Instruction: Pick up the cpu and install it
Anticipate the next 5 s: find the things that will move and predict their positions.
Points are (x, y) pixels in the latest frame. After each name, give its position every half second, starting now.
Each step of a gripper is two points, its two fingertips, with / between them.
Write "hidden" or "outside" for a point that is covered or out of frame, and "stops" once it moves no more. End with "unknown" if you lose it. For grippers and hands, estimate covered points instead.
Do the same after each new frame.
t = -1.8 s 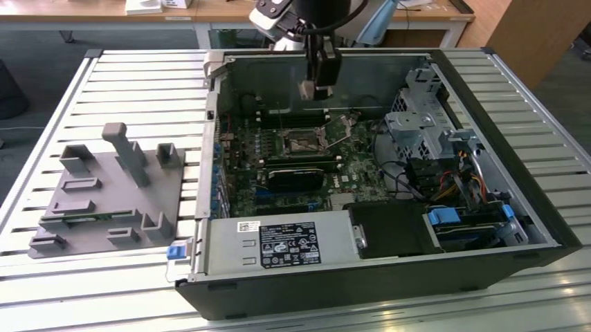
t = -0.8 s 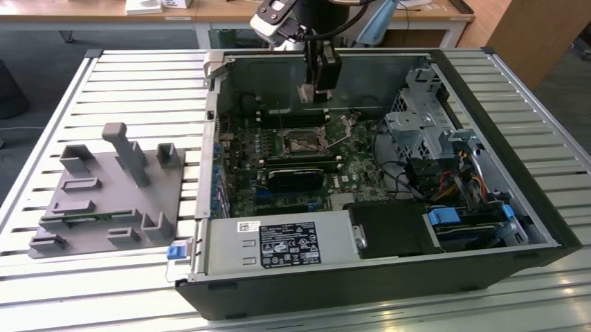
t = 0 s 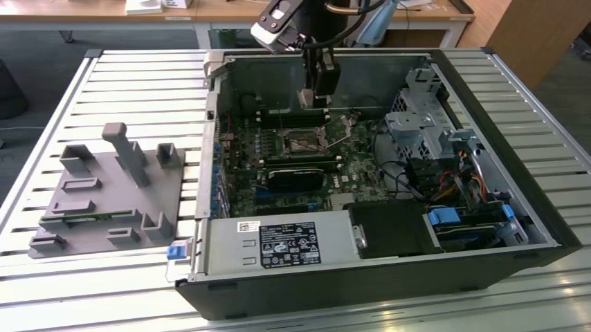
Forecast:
square silver CPU: (314, 98) (313, 99) (313, 100) (313, 102) (312, 103) (312, 105) (312, 107) (311, 109) (310, 113) stops
gripper: (318, 115)/(312, 98) (318, 116)/(312, 99) (319, 117)/(311, 100) (319, 118)/(311, 101) (318, 119)/(311, 102) (318, 121)/(311, 104) (317, 123)/(310, 106) (316, 125)/(309, 108) (315, 128)/(309, 112) stops

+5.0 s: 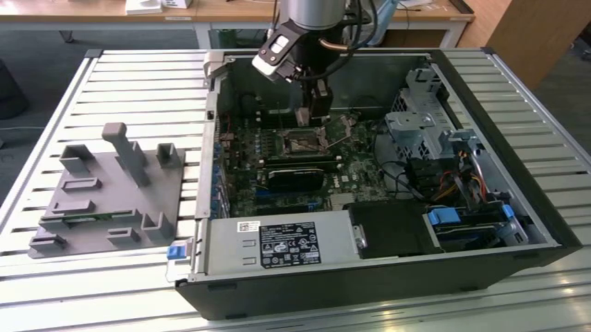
square silver CPU: (310, 116) (310, 118) (310, 120) (310, 121) (309, 123) (309, 124) (309, 124) (309, 126) stops
gripper: (314, 132)/(309, 116) (313, 135)/(309, 118) (313, 138)/(309, 121) (313, 139)/(309, 123) (313, 140)/(308, 124) (313, 141)/(308, 124) (313, 141)/(308, 125) stops

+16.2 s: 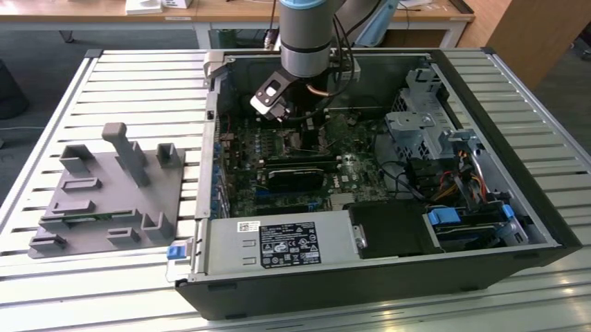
gripper: (306, 157)/(302, 138) (306, 157)/(302, 138) (306, 156)/(302, 140) (306, 156)/(302, 140) (306, 156)/(302, 139) (306, 156)/(302, 138) (306, 154)/(302, 138) (305, 149)/(303, 140) (304, 144)/(304, 143) stops

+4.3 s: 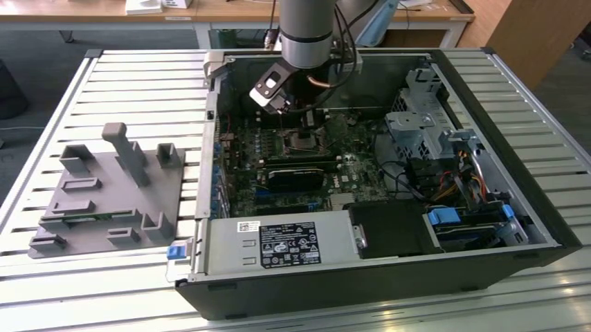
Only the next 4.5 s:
gripper: (304, 143)/(304, 143) (304, 142)/(304, 142) (304, 141)/(304, 141) (305, 139)/(305, 139) (305, 137)/(305, 137) (305, 137)/(305, 136) (305, 135)/(305, 135) (305, 131)/(305, 131) (305, 127)/(305, 127) (305, 123)/(305, 123)

